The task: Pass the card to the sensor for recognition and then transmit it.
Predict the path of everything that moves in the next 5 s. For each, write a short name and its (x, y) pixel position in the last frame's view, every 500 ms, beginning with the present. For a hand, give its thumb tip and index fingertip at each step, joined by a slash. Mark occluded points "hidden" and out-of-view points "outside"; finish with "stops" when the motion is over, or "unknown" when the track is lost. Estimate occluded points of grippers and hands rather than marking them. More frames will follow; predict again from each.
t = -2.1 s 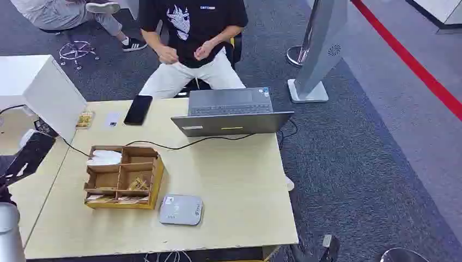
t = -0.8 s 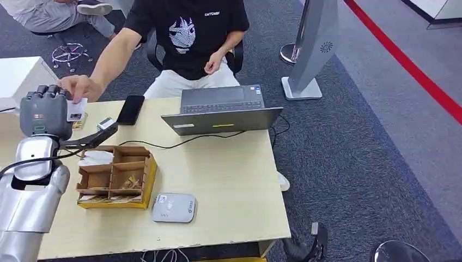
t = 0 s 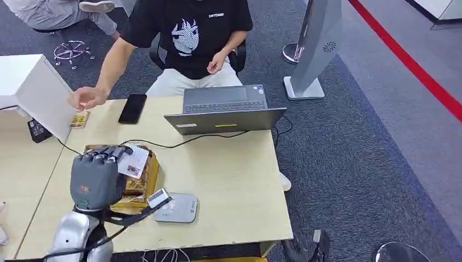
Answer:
white ID card: (133, 161) (164, 207) (163, 213) (164, 208) (157, 189) (126, 164) (83, 139) (102, 119) (108, 117) stops
left robot hand: (124, 161)/(130, 151) (156, 211)/(162, 196) (159, 218)/(162, 205) (161, 212)/(163, 200) (153, 195)/(156, 181) (123, 170)/(123, 157) (82, 147)/(79, 134) (85, 157)/(65, 122) (118, 179)/(106, 137) (130, 198)/(126, 156) (125, 214)/(124, 173)
right robot hand: (283, 242)/(284, 258) (293, 243)/(296, 260) (290, 242)/(292, 259) (286, 242)/(288, 259) (283, 242)/(284, 258) (280, 242)/(278, 256) (277, 241)/(273, 254) (276, 241)/(271, 254) (279, 242)/(275, 255) stops
human hand on the left: (84, 106)/(79, 109) (102, 114)/(98, 117) (102, 112)/(99, 115) (103, 111)/(100, 114) (106, 104)/(104, 108) (103, 112)/(98, 113) (94, 131)/(86, 129) (109, 113)/(99, 121) (99, 115)/(90, 123) (93, 113)/(84, 119) (94, 103)/(85, 110)
human hand on the right: (209, 67)/(211, 72) (210, 74)/(212, 79) (210, 76)/(213, 81) (210, 76)/(213, 81) (210, 75)/(213, 80) (212, 74)/(214, 80) (216, 72)/(218, 78) (216, 70)/(216, 76) stops

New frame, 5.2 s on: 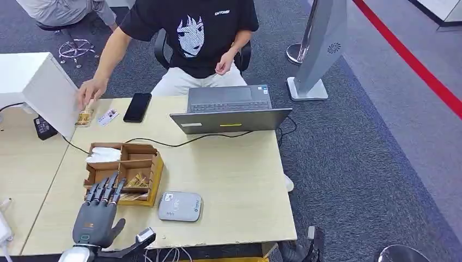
yellow patterned card: (100, 196) (100, 196) (100, 196) (100, 196) (99, 196) (98, 196) (98, 197) (97, 196) hidden hidden (59, 129)
left robot hand: (123, 220)/(123, 179) (119, 214)/(117, 174) (121, 215)/(119, 174) (123, 216)/(121, 175) (125, 215)/(122, 176) (126, 213)/(123, 177) (126, 211)/(125, 180) (120, 204)/(120, 190) (116, 198)/(117, 189) (86, 166)/(86, 157) (56, 136)/(56, 126)
human hand on the left: (95, 100)/(85, 106) (119, 96)/(113, 101) (122, 101)/(117, 108) (128, 107)/(121, 111) (129, 128)/(122, 135) (128, 141)/(121, 152) (128, 142)/(121, 153) (128, 142)/(121, 153) (130, 141)/(120, 153) (110, 139)/(94, 141) (91, 137)/(68, 130)

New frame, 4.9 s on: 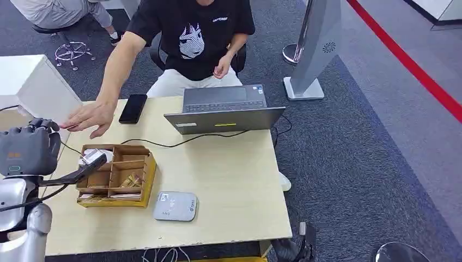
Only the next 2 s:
yellow patterned card: (59, 128) (60, 130) (98, 124) (136, 118) (174, 111)
human hand on the left: (91, 138)/(68, 130) (92, 136)/(70, 130) (130, 108)/(116, 106) (168, 79)/(161, 82) (206, 51)/(207, 58)
human hand on the right: (214, 71)/(216, 77) (212, 70)/(214, 76) (210, 64)/(209, 72) (207, 59)/(204, 67) (204, 53)/(199, 63)

